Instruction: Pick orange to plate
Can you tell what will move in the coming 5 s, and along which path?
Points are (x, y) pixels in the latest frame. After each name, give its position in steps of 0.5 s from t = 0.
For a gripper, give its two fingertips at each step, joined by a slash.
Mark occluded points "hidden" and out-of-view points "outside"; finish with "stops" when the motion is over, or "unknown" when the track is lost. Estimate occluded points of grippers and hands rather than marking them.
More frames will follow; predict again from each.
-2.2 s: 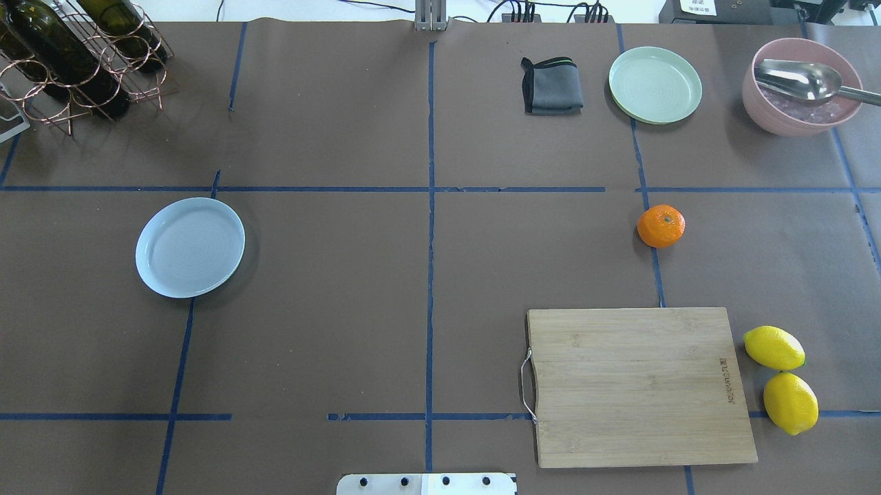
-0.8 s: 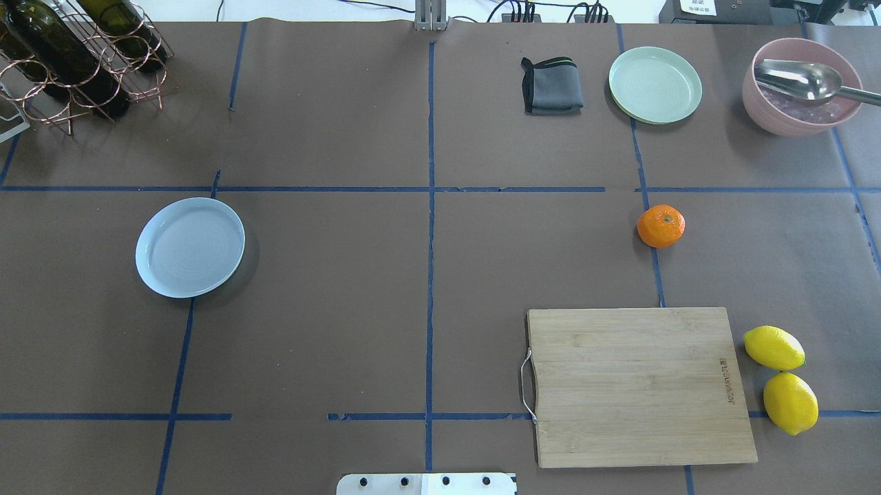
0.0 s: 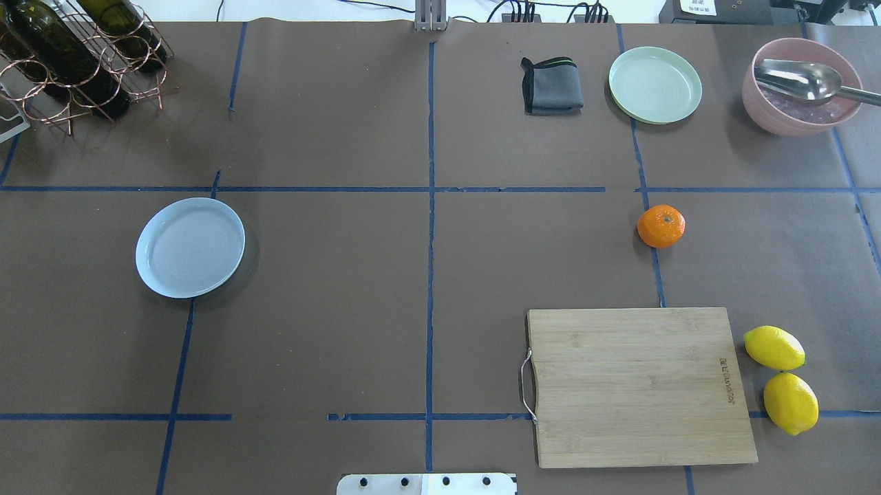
light blue plate: (190, 247) (190, 247) (190, 247) (193, 246) (198, 245) (235, 228) (342, 211) (393, 213) (410, 223) (427, 233) (428, 234)
robot's left gripper: outside (36, 221)/(81, 223) (108, 246)/(138, 241) (130, 248)/(158, 244) (148, 247)/(149, 247) (179, 231)/(180, 231) (283, 201)/(284, 201) (374, 231)/(376, 231) (377, 240)/(378, 239) (347, 236)/(384, 230) (206, 162)/(262, 174)

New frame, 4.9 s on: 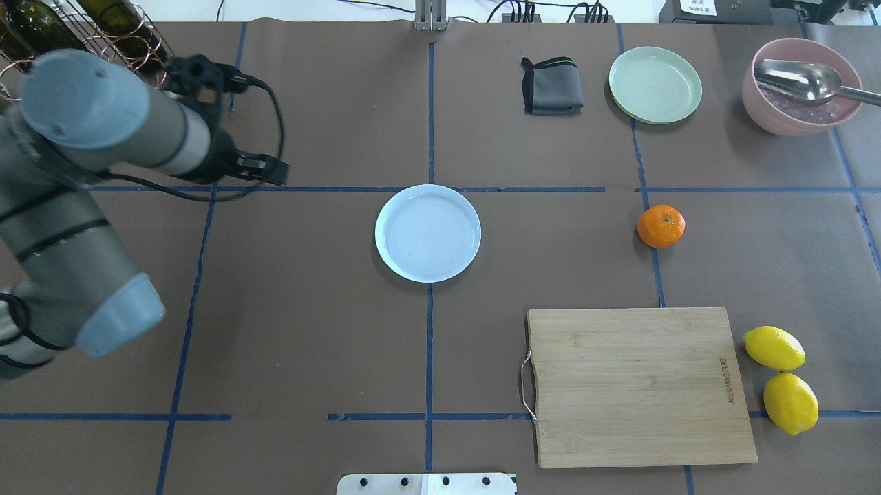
orange: (661, 226) (661, 226) (661, 226) (661, 226) (661, 226) (661, 226) (661, 226) (660, 226) (658, 226) (616, 218) (538, 203)
robot's left gripper: (227, 173)/(282, 182) (8, 117)/(63, 140) outside outside outside stops
robot's right gripper: outside outside outside outside (771, 183)/(820, 170) (662, 201)/(710, 191) (643, 217)/(691, 207) (640, 229)/(687, 217) (636, 236)/(683, 223) (616, 223)/(652, 213) (526, 207)/(565, 202)

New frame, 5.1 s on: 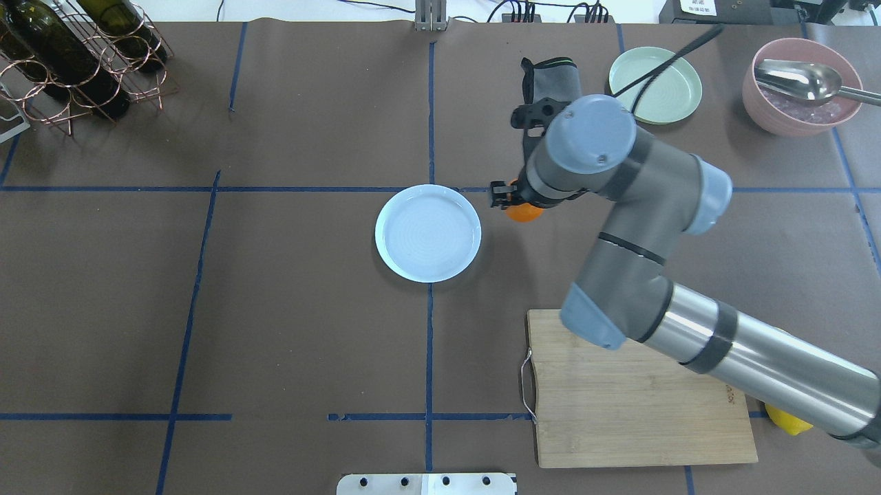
orange: (524, 201) (474, 215) (427, 228) stops
robot's right gripper: (507, 205)/(546, 201) (420, 208)/(459, 207) (408, 231)/(447, 230) (404, 222)/(453, 221) (481, 158)/(534, 152) (684, 86)/(736, 66) outside outside outside outside outside

